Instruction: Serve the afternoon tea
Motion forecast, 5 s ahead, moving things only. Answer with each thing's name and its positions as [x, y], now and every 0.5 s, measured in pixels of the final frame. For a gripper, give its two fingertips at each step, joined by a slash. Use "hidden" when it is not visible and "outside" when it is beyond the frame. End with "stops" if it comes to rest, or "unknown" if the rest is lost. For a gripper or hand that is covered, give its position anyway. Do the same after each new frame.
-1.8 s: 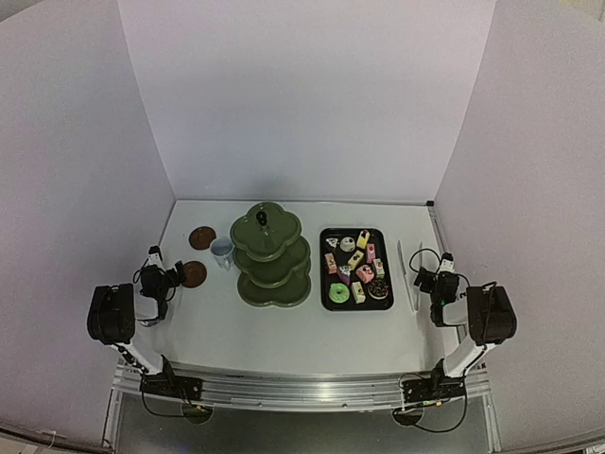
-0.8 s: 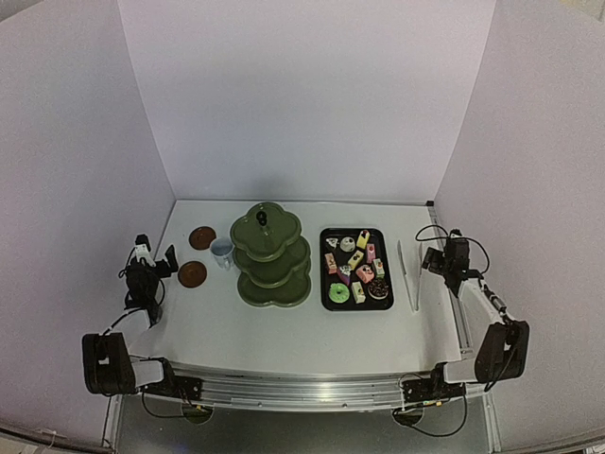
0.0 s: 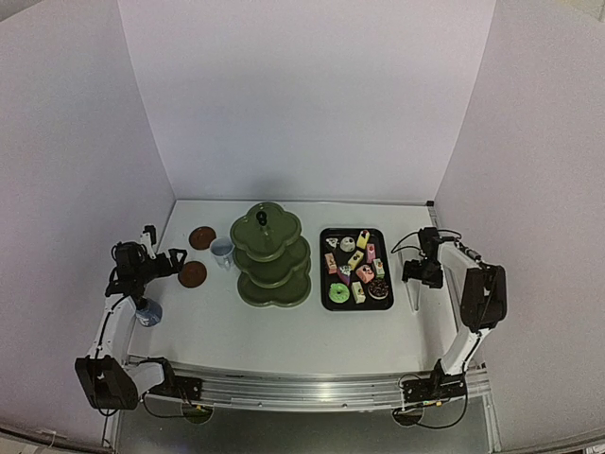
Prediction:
metal serving tongs: [411, 274] [411, 274] [412, 276] [412, 277] [413, 279] [418, 266] [418, 258] [406, 271] [400, 287] [395, 290] [393, 291]
right gripper: [403, 281]/[422, 282] [403, 284]/[423, 286] [403, 285]/[423, 287] [404, 285]/[423, 289] [407, 289]/[422, 292] [412, 277]/[425, 279] [413, 267]/[427, 268] [405, 286]/[419, 280] [399, 300]/[412, 293] [396, 303]/[409, 295] [395, 304]/[408, 296]

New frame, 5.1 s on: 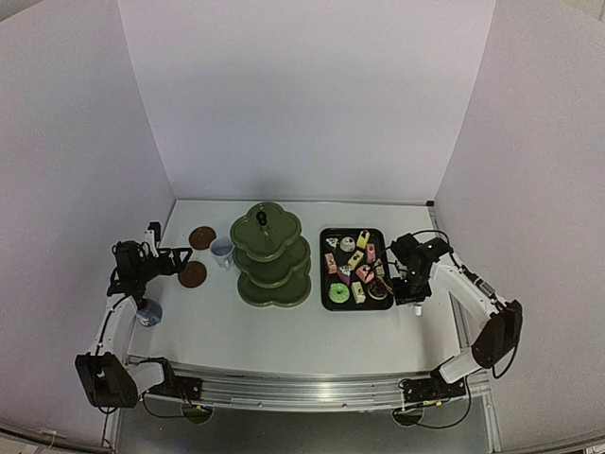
metal serving tongs: [393, 291] [393, 291] [392, 294] [393, 293] [383, 281] [354, 258] [325, 265] [319, 266] [319, 266] [326, 265] [344, 270]
chocolate sprinkled donut: [378, 288] [378, 288] [376, 287] [375, 283] [363, 268] [333, 240] hidden hidden hidden hidden hidden
left gripper: [193, 249]/[183, 270] [193, 249]/[183, 270] [193, 249]/[183, 270] [193, 249]/[183, 270] [190, 251]/[188, 269] [182, 255]/[199, 269] [187, 262]/[205, 280] [189, 264]/[206, 283] stops
right gripper: [395, 304]/[408, 296] [395, 304]/[408, 297] [395, 305]/[406, 299] [396, 304]/[406, 298] [386, 293]/[396, 287] [358, 270]/[369, 264] [327, 275]/[338, 269] [321, 278]/[332, 271] [319, 277]/[331, 271] [323, 276]/[338, 270] [341, 282]/[355, 277]

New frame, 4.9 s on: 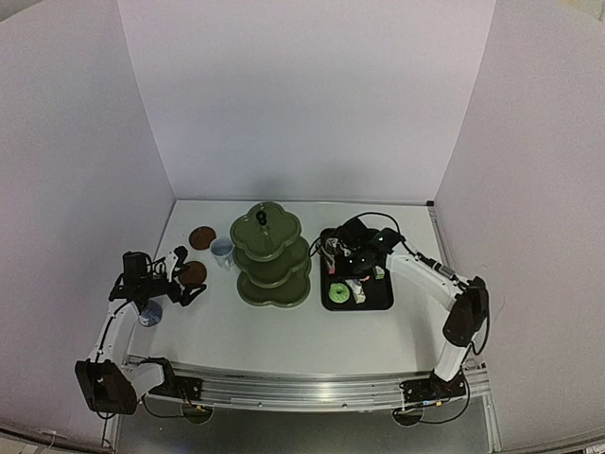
metal serving tongs: [342, 268] [354, 289] [357, 297] [354, 302] [352, 298] [350, 295] [343, 261] [330, 245] [308, 255] [305, 262] [302, 267]
green donut: [338, 293] [338, 293] [338, 293] [338, 293] [335, 285] [332, 277] [324, 243] [320, 223] hidden hidden hidden
left gripper: [189, 267]/[206, 286] [190, 264]/[207, 284] [191, 263]/[208, 282] [191, 263]/[208, 282] [191, 263]/[208, 282] [191, 263]/[209, 282] [195, 270]/[211, 293] [198, 275]/[214, 301] [204, 279]/[218, 307] [211, 282]/[222, 308] [214, 282]/[224, 307]
right gripper: [339, 279]/[354, 274] [353, 299]/[367, 294] [357, 307]/[371, 302] [355, 311]/[369, 306] [354, 308]/[366, 303] [354, 305]/[364, 300] [345, 272]/[356, 266] [331, 256]/[341, 249] [311, 265]/[320, 258] [307, 271]/[316, 264] [304, 275]/[312, 268]

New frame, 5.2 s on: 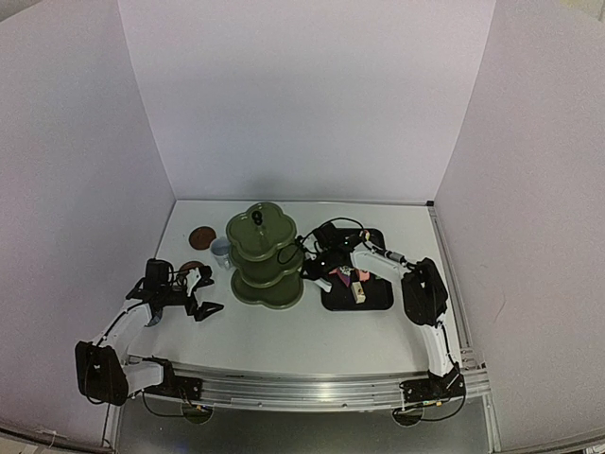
metal serving tongs: [301, 269] [301, 266] [300, 264] [301, 259] [310, 252] [332, 253] [357, 276] [363, 287] [358, 288] [361, 287] [337, 293]
purple cake slice: [344, 275] [344, 275] [344, 275] [344, 275] [344, 275] [344, 275] [344, 275] [344, 275] [344, 274] [345, 269] [312, 276]
right gripper: [302, 276]/[311, 269] [301, 275]/[310, 266] [300, 274]/[310, 264] [302, 270]/[313, 260] [309, 262]/[322, 253] [328, 263]/[343, 256] [355, 287]/[369, 280] [362, 298]/[375, 292] [358, 301]/[370, 294] [362, 299]/[373, 293] [344, 305]/[351, 297]

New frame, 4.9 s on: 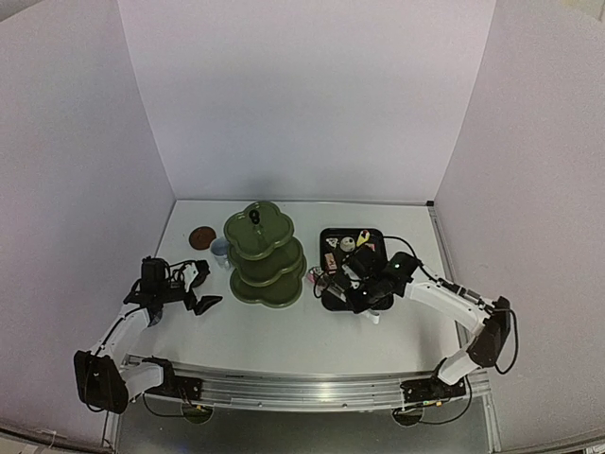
metal serving tongs: [341, 294] [317, 290] [308, 287] [305, 287] [310, 287] [324, 287] [348, 285] [363, 285] [368, 287] stops
purple cake slice: [316, 276] [295, 275] [286, 275] [284, 274] [286, 277] stops
left gripper: [210, 271]/[222, 298] [210, 271]/[222, 297] [210, 271]/[222, 297] [210, 271]/[222, 297] [210, 271]/[222, 297] [209, 270]/[222, 296] [202, 268]/[220, 288] [199, 268]/[218, 283] stops
right gripper: [349, 306]/[356, 298] [323, 300]/[330, 291] [313, 297]/[320, 288] [310, 297]/[318, 286] [314, 298]/[322, 286] [327, 299]/[336, 288] [348, 298]/[360, 290] [361, 298]/[375, 292] [366, 300]/[380, 295] stops

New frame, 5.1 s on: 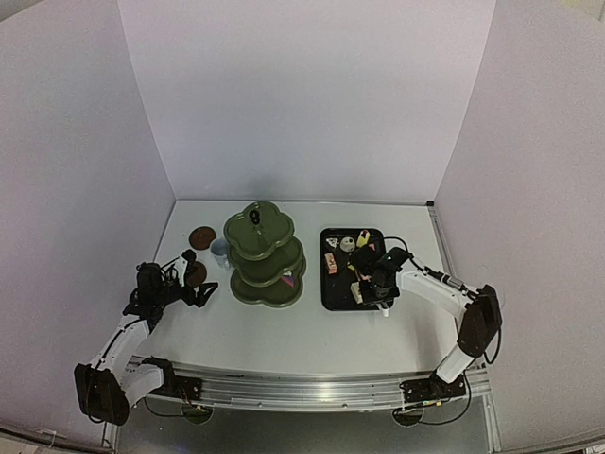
metal serving tongs: [371, 288] [371, 278] [344, 259] [266, 260] [257, 305] [272, 305] [270, 300] [268, 295] [266, 293] stops
pink roll cake: [363, 272] [361, 261] [320, 237] [221, 240] [219, 297] [239, 291] [243, 283] [245, 277] hidden hidden hidden
left gripper: [199, 268]/[218, 283] [198, 267]/[218, 282] [193, 268]/[212, 277] [184, 271]/[198, 269] [179, 269]/[190, 265] [179, 270]/[190, 266] [180, 272]/[192, 268] [181, 274]/[193, 271] stops
right gripper: [369, 301]/[380, 295] [372, 294]/[383, 288] [354, 280]/[365, 272] [292, 281]/[299, 270] [271, 315]/[275, 304] [272, 312]/[278, 302] [271, 310]/[278, 301] [269, 308]/[278, 299] [268, 305]/[277, 296] [268, 303]/[279, 293] [268, 303]/[280, 292]

